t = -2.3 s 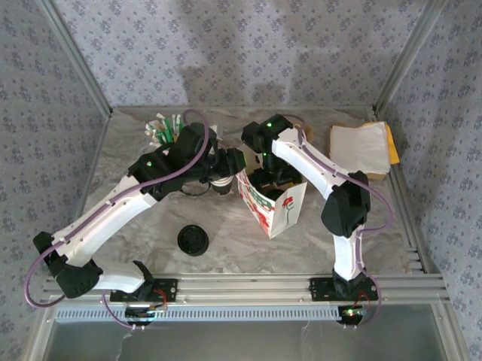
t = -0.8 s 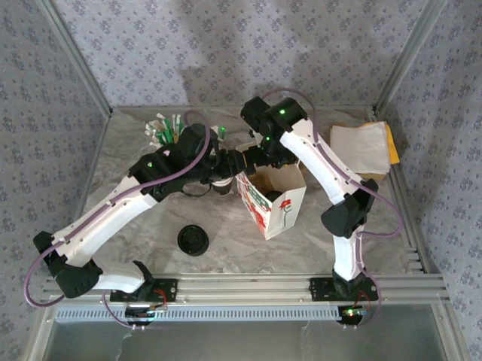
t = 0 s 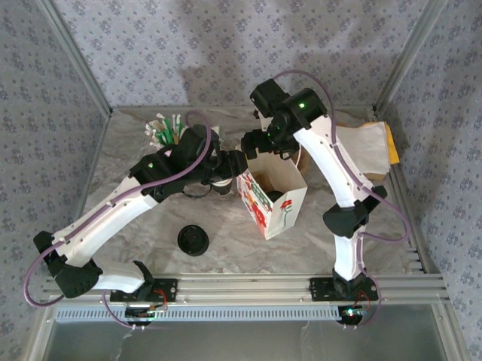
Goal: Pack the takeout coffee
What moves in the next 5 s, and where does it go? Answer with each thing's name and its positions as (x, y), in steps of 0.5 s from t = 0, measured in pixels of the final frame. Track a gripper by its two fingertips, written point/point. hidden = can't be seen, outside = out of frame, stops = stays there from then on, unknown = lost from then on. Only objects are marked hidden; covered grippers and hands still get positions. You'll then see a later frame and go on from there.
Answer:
robot's left gripper: (232, 166)/(244, 162) (223, 158)/(248, 151) (193, 125)/(224, 122) (133, 131)/(166, 122) (148, 138)/(174, 130) (153, 128)/(173, 124) (156, 124)/(169, 121) (159, 120)/(167, 118) (157, 122)/(163, 120) (158, 118)/(164, 117) (162, 119)/(167, 117)
robot's right gripper: (251, 155)/(279, 150) (265, 140)/(293, 138) (332, 122)/(359, 132) (373, 143)/(393, 162) (367, 147)/(379, 165) (352, 136)/(365, 150) (347, 136)/(360, 150) (345, 137)/(358, 150) stops

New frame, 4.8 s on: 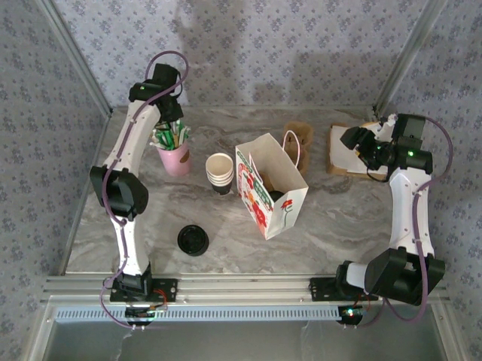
robot's left gripper: (162, 119)/(167, 117) (162, 120)/(167, 119) (164, 121)/(164, 121) (164, 116)/(164, 116) (156, 115)/(163, 113) (159, 122)/(166, 120) (163, 120)/(163, 120) (165, 113)/(165, 112) (160, 103)/(160, 103) (154, 116)/(160, 115) (151, 117)/(163, 114)

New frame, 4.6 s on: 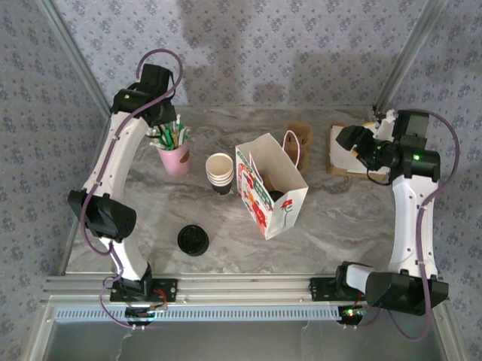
white wrapped straw: (171, 139) (171, 139) (170, 136) (167, 117) (181, 100) (246, 123) (265, 141) (266, 158) (265, 166) stops
robot's left gripper: (155, 116)/(160, 115) (150, 117)/(161, 114) (154, 112)/(154, 112) (154, 86)/(154, 86) (160, 72)/(160, 72) (229, 89)/(229, 89) (261, 107)/(261, 107) (270, 124)/(271, 125) (250, 118)/(270, 127) (214, 94)/(243, 104) (206, 103)/(233, 109)
robot's right gripper: (339, 138)/(353, 151) (337, 139)/(352, 151) (333, 141)/(347, 153) (330, 139)/(345, 151) (329, 139)/(343, 151) (330, 144)/(346, 155) (336, 145)/(353, 156) (350, 152)/(367, 168) (359, 157)/(372, 177) (358, 169)/(362, 191) (353, 165)/(354, 186)

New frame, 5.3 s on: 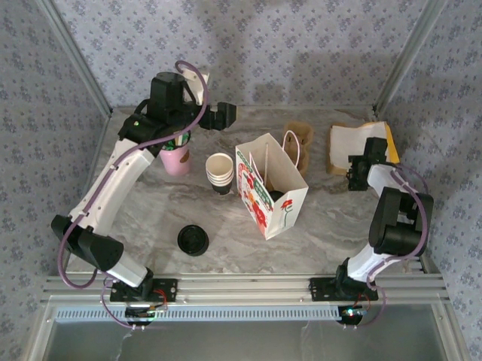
white napkin: (360, 148) (360, 147) (359, 145) (359, 144) (359, 143) (359, 138) (357, 140) (354, 144) stops
robot's right gripper: (352, 165)/(352, 183) (352, 162)/(351, 177) (351, 160)/(350, 170) (351, 162)/(351, 166) (351, 162)/(351, 163) (355, 149)/(355, 150) (344, 162)/(344, 163) (344, 157)/(344, 163) stops

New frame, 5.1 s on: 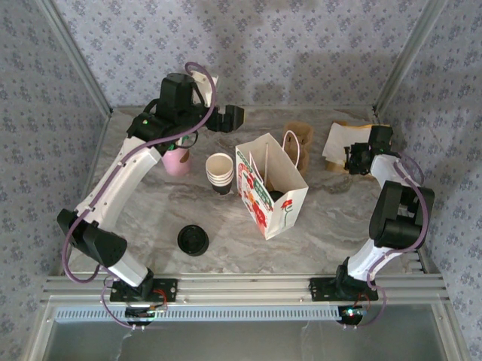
white napkin: (354, 144) (353, 145) (355, 147) (356, 148) (363, 147) (353, 117) (320, 90) (300, 97) (301, 106) (302, 106) (297, 105)
robot's left gripper: (214, 106)/(240, 112) (215, 106)/(241, 113) (214, 104)/(241, 110) (216, 102)/(243, 109) (218, 104)/(245, 111) (215, 100)/(243, 110) (209, 93)/(235, 124) (237, 82)/(260, 118) (253, 66)/(274, 97) (283, 93)/(284, 96) (264, 80)/(264, 80)
robot's right gripper: (345, 154)/(345, 161) (344, 158)/(344, 163) (346, 160)/(346, 160) (358, 138)/(358, 138) (366, 125)/(366, 125) (361, 97)/(361, 97) (339, 65)/(339, 65) (322, 72)/(322, 72) (318, 81)/(319, 81) (318, 83)/(318, 83) (329, 76)/(330, 82)

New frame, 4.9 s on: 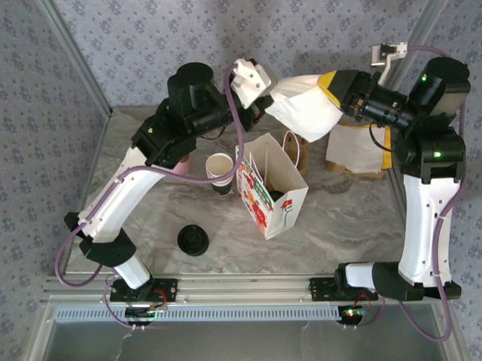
white napkin: (300, 105) (286, 106) (272, 107) (258, 108) (250, 101) (252, 99) (255, 98) (261, 104) (268, 110) (264, 113) (246, 114)
robot's left gripper: (275, 85)/(275, 86) (233, 88)/(233, 88) (224, 80)/(225, 80) (234, 81)/(234, 81) (230, 73)/(230, 73) (234, 73)/(234, 73) (233, 78)/(233, 78) (230, 95)/(230, 95) (241, 106)/(241, 106) (244, 100)/(244, 101) (226, 91)/(226, 91)
robot's right gripper: (321, 79)/(322, 82) (319, 136)/(337, 125) (287, 153)/(304, 128) (264, 147)/(278, 118) (254, 151)/(267, 121) (247, 132)/(262, 113) (270, 115)/(271, 115) (285, 104)/(286, 104) (289, 115)/(290, 115) (304, 113)/(306, 112) (320, 119)/(328, 114)

